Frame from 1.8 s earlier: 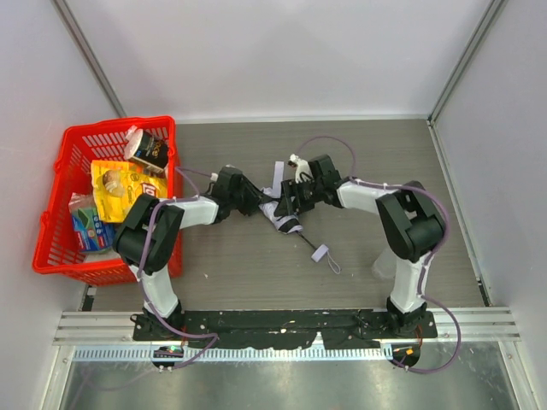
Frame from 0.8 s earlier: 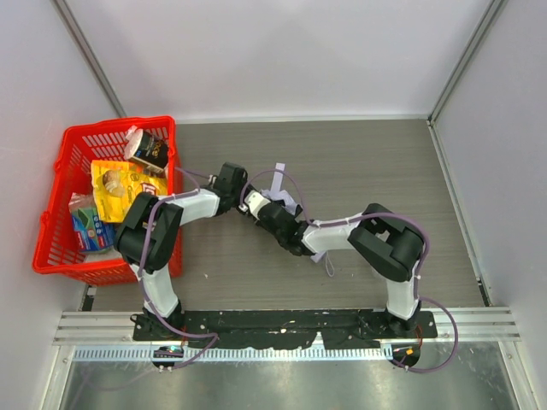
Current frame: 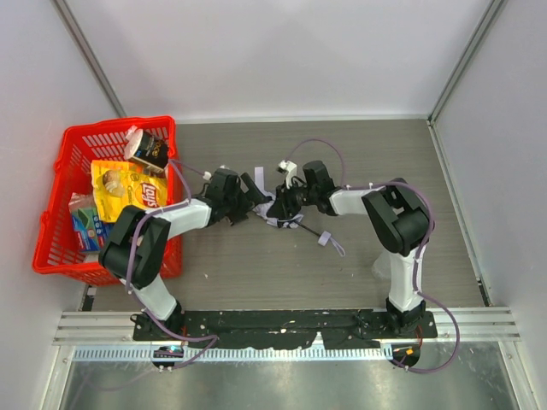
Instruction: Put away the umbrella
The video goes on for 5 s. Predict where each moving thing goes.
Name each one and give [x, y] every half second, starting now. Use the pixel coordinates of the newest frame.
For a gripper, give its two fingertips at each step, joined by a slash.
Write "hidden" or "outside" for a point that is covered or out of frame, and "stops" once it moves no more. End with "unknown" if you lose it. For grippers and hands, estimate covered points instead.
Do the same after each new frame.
lavender folding umbrella: [284, 215] [284, 216] [283, 219] [283, 219] [283, 219] [290, 210] [298, 201] [305, 191] [309, 180] [314, 168] [314, 165]
robot's left gripper: [247, 216]/[267, 200] [257, 211]/[271, 200] [268, 204]/[270, 202] [267, 206]/[270, 202] [267, 206]/[270, 202] [266, 205]/[270, 201] [258, 206]/[268, 198] [255, 160]/[275, 150] [262, 167]/[280, 167] [271, 165]/[289, 177] [274, 161]/[288, 171]
robot's right gripper: [269, 216]/[273, 212] [269, 215]/[273, 213] [272, 216]/[282, 212] [270, 229]/[289, 215] [271, 223]/[290, 206] [274, 213]/[280, 207] [273, 216]/[282, 210] [294, 188]/[304, 181] [301, 156]/[310, 149] [303, 161]/[310, 157] [305, 161]/[310, 156]

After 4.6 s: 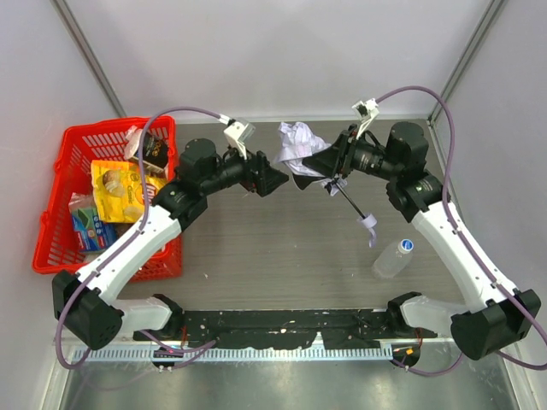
lavender folding umbrella: [315, 166] [314, 165] [314, 162] [314, 158] [316, 165] [323, 173] [333, 165] [322, 187] [309, 212] [304, 218] [303, 218]
robot's left gripper: [271, 164]/[288, 176] [275, 160]/[290, 171] [267, 170]/[267, 170] [264, 186]/[265, 187] [273, 207]/[287, 212] [249, 177]/[270, 184] [272, 178]/[281, 166] [248, 182]/[263, 176] [231, 205]/[249, 190] [250, 211]/[266, 187] [270, 218]/[285, 194]
robot's right gripper: [304, 160]/[311, 156] [305, 161]/[310, 156] [308, 151]/[314, 147] [307, 146]/[314, 144] [306, 159]/[314, 155] [313, 174]/[321, 166] [324, 163]/[334, 154] [357, 128]/[367, 120] [305, 210]/[310, 200] [292, 213]/[298, 204] [290, 211]/[296, 201]

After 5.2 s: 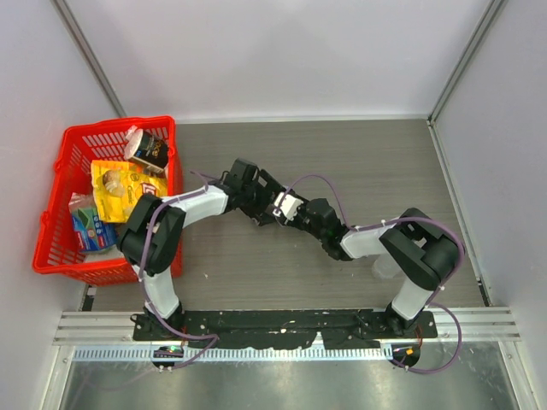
lavender folding umbrella: [303, 218] [303, 218] [303, 218] [299, 212] [293, 188] [289, 153] [285, 118] [282, 102] [280, 94] stops
robot's left gripper: [277, 218]/[291, 195] [281, 209]/[291, 192] [283, 204]/[290, 194] [282, 198]/[288, 188] [268, 187]/[274, 178] [266, 157]/[271, 148] [261, 102]/[260, 94] [256, 86]/[252, 79] [254, 82]/[249, 76] stops
robot's right gripper: [290, 211]/[296, 201] [290, 210]/[296, 200] [290, 211]/[296, 200] [290, 206]/[299, 194] [301, 197]/[316, 184] [335, 149]/[354, 152] [327, 158]/[334, 169] [286, 160]/[286, 176] [266, 166]/[265, 183] [252, 165]/[250, 183] [249, 168]/[247, 188]

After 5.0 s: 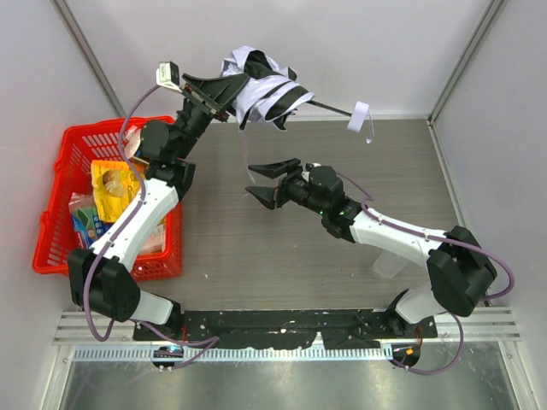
lavender folding umbrella: [278, 91] [278, 97] [280, 128] [281, 177] [281, 199] [276, 236] [271, 244] stops
robot's left gripper: [252, 79]/[247, 74] [253, 81]/[247, 75] [258, 117]/[253, 110] [259, 169]/[262, 159] [262, 190]/[269, 181] [260, 223]/[269, 215] [258, 230]/[267, 223] [258, 231]/[268, 224] [262, 228]/[273, 223] stops
robot's right gripper: [249, 168]/[247, 187] [246, 173]/[245, 177] [289, 150]/[289, 150] [309, 134]/[309, 134] [275, 170]/[275, 170] [267, 214]/[267, 214] [255, 230]/[255, 230] [246, 238]/[246, 238] [251, 238]/[251, 238] [252, 236]/[252, 236] [252, 239]/[253, 233]

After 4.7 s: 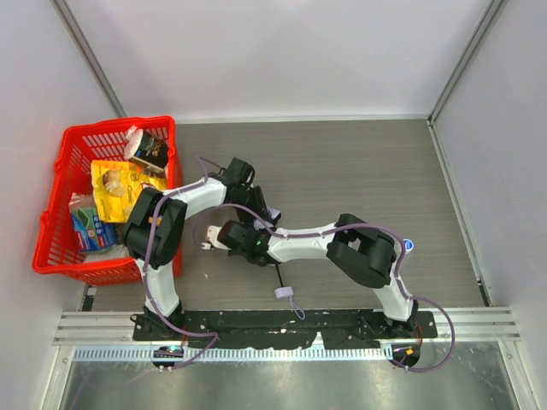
lavender folding umbrella: [270, 243] [273, 245] [276, 243] [274, 243] [273, 244] [273, 244] [273, 243] [278, 241] [288, 238] [296, 232] [295, 225]
robot's left gripper: [262, 227]/[272, 222] [262, 228]/[273, 222] [261, 227]/[271, 221] [257, 227]/[266, 219] [255, 229]/[265, 221] [256, 230]/[264, 222] [253, 230]/[261, 221] [255, 229]/[263, 221] [260, 205]/[273, 194] [267, 187]/[282, 182] [285, 188]/[296, 189]
robot's right gripper: [253, 238]/[253, 236] [252, 245]/[254, 238] [254, 251]/[259, 244] [246, 229]/[255, 223] [259, 233]/[275, 223] [253, 241]/[268, 228] [253, 237]/[265, 226] [257, 235]/[265, 228] [269, 226]/[277, 219] [287, 222]/[294, 215] [284, 219]/[290, 212]

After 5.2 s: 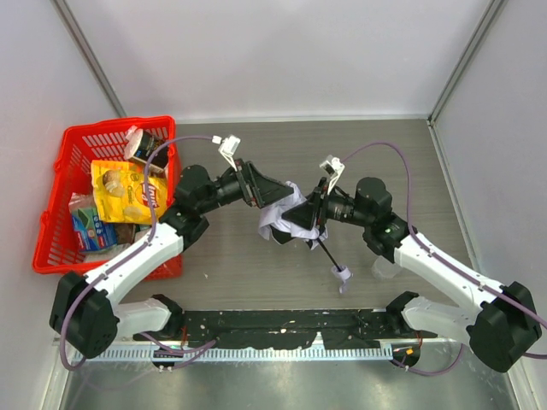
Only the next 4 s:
lavender folding umbrella: [294, 222] [292, 213] [292, 212] [290, 211] [283, 202] [265, 162] [264, 118] [268, 118] [270, 119]
robot's left gripper: [282, 185]/[293, 190] [292, 187]/[298, 188] [298, 187]/[299, 187] [297, 185]/[297, 187] [281, 176]/[284, 178] [242, 138]/[246, 136] [232, 95]/[228, 92] [233, 93]/[226, 91] [240, 95]/[233, 94]
robot's right gripper: [283, 214]/[289, 207] [281, 205]/[285, 199] [279, 206]/[283, 199] [279, 206]/[282, 199] [291, 197]/[305, 189] [333, 183]/[348, 195] [288, 175]/[289, 194] [254, 170]/[246, 194] [253, 162]/[246, 184]

